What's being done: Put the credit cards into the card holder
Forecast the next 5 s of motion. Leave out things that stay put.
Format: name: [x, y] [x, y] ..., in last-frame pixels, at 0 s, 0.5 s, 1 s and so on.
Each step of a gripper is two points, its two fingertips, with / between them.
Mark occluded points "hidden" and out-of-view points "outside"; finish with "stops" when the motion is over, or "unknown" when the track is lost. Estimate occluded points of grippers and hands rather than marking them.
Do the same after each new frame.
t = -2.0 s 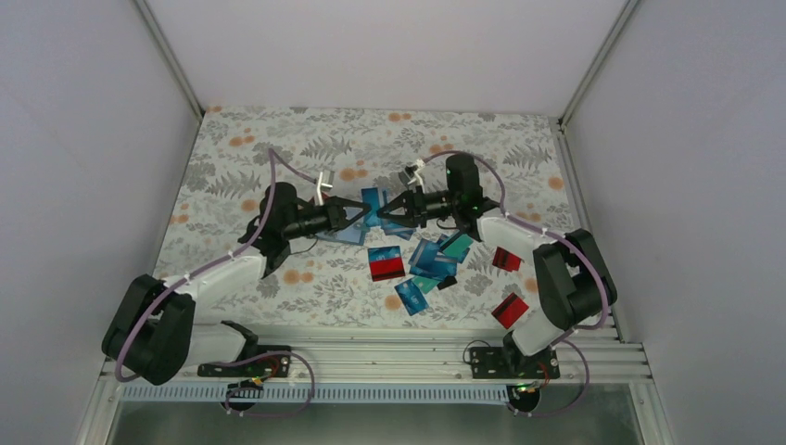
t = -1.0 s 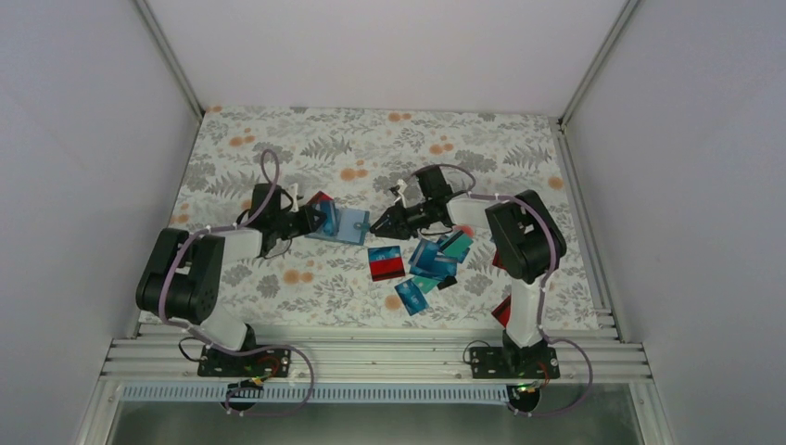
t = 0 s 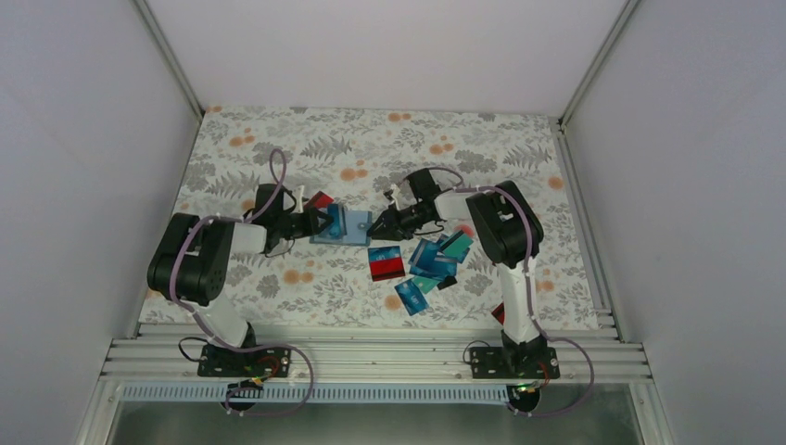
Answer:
blue credit card: [333, 221] [334, 223] [337, 224] [341, 225] [343, 225] [346, 226] [348, 227] [348, 229] stops
robot's left gripper: [332, 219]/[333, 219] [336, 224]/[336, 224] [336, 226]/[337, 225] [340, 226]/[341, 226] [346, 226]/[346, 226] [350, 227]/[351, 226] [348, 226]/[358, 222] [341, 229]/[358, 224] [322, 224]/[351, 219] [282, 238]/[316, 228] [274, 243]/[308, 232]
robot's right gripper: [368, 235]/[372, 237] [367, 233]/[371, 236] [367, 234]/[371, 236] [367, 234]/[371, 236] [367, 233]/[370, 236] [367, 234]/[370, 236] [367, 234]/[370, 236] [371, 232]/[378, 235] [359, 227]/[374, 228] [342, 223]/[363, 222] [341, 229]/[362, 225]

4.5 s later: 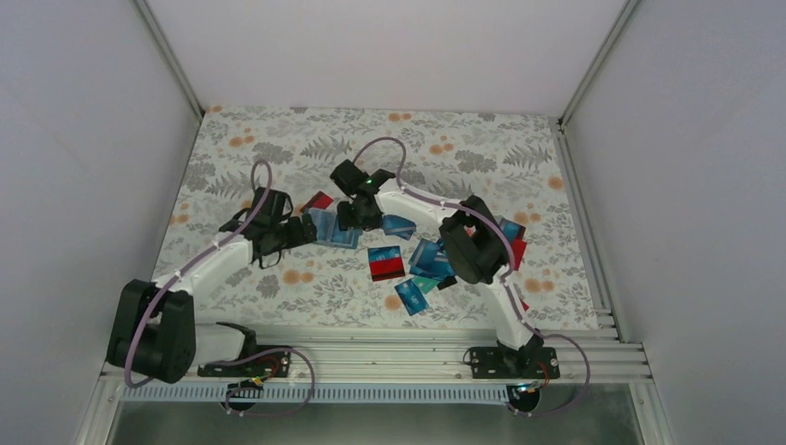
teal card holder: [330, 229] [330, 229] [330, 229] [336, 230] [343, 231] [339, 231] [338, 231] [340, 229] [349, 231] stops
robot's left gripper: [281, 239]/[315, 229] [274, 243]/[308, 232] [274, 243]/[308, 232] [276, 242]/[307, 232] [293, 235]/[317, 228] [304, 228]/[325, 222] [309, 223]/[329, 217] [315, 211]/[333, 206] [335, 214]/[351, 209] [345, 225]/[355, 221] [342, 235]/[343, 234]
robot's right gripper: [343, 225]/[364, 224] [342, 229]/[363, 225] [359, 224]/[373, 220] [374, 230]/[375, 229] [385, 226]/[386, 225] [381, 224]/[383, 224] [379, 224]/[381, 224] stops

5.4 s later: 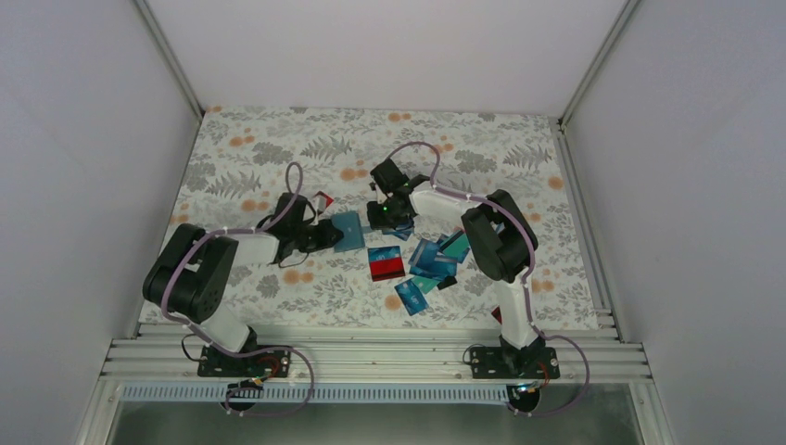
robot's right gripper: [373, 224]/[375, 224] [359, 218]/[360, 218] [347, 222]/[354, 223] [343, 221]/[352, 222] [346, 221]/[349, 222] [365, 216]/[373, 216] [362, 236]/[370, 237] [363, 241]/[366, 242] stops

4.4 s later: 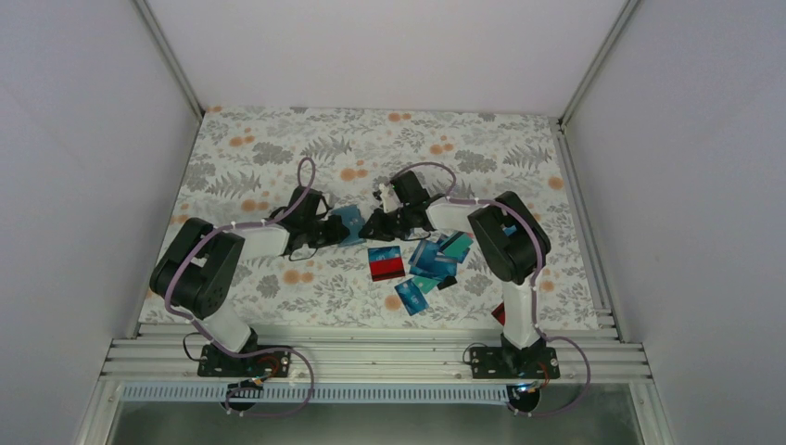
robot's left gripper: [348, 233]/[349, 233] [345, 233]/[351, 232] [347, 218]/[356, 216] [347, 221]/[354, 220] [351, 219]/[352, 219] [349, 217]/[349, 217] [347, 217]/[348, 217] [346, 217]/[347, 217] stops

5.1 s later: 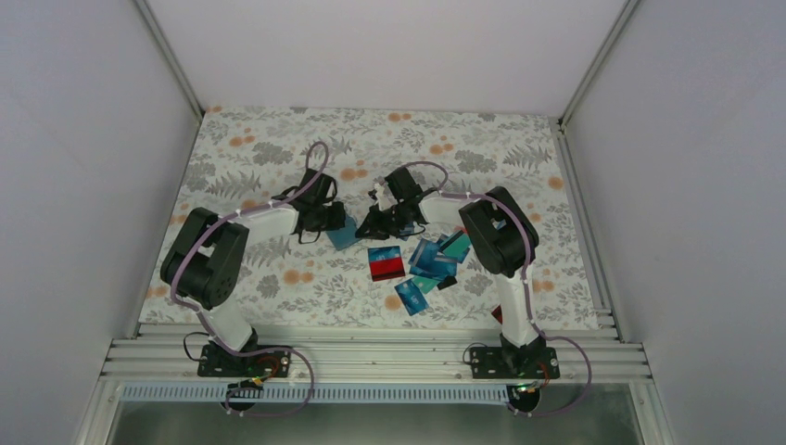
robot's left gripper: [341, 220]/[342, 220] [341, 221]/[342, 221] [343, 228]/[343, 227] [340, 220]/[341, 220] [338, 223]/[339, 223] [340, 222]/[340, 222] [338, 223]/[339, 223] [338, 223]/[339, 223] [339, 226]/[340, 226] [334, 231]/[343, 231] [314, 218]/[354, 222]
robot's right gripper: [358, 235]/[359, 236] [358, 235]/[359, 236] [358, 235]/[359, 236] [358, 236]/[359, 236] [358, 236]/[359, 236] [358, 236]/[359, 236] [358, 236]/[359, 236] [358, 236]/[359, 236] [357, 235]/[359, 236] [358, 235]/[359, 236] [354, 214]/[380, 219]

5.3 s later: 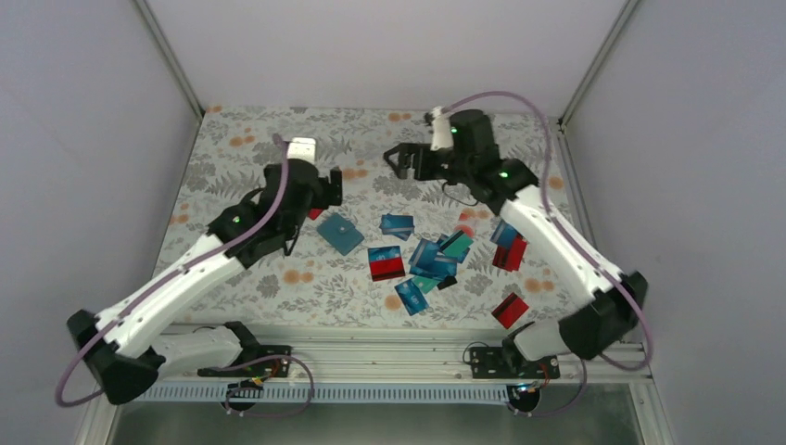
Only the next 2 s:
robot's left gripper: [291, 165]/[337, 169] [230, 179]/[275, 178] [232, 204]/[269, 201] [228, 192]/[262, 190] [232, 190]/[271, 190]
robot's right gripper: [386, 155]/[420, 155] [470, 162]/[514, 166] [501, 193]/[537, 203] [490, 192]/[526, 194] [482, 191]/[518, 189]

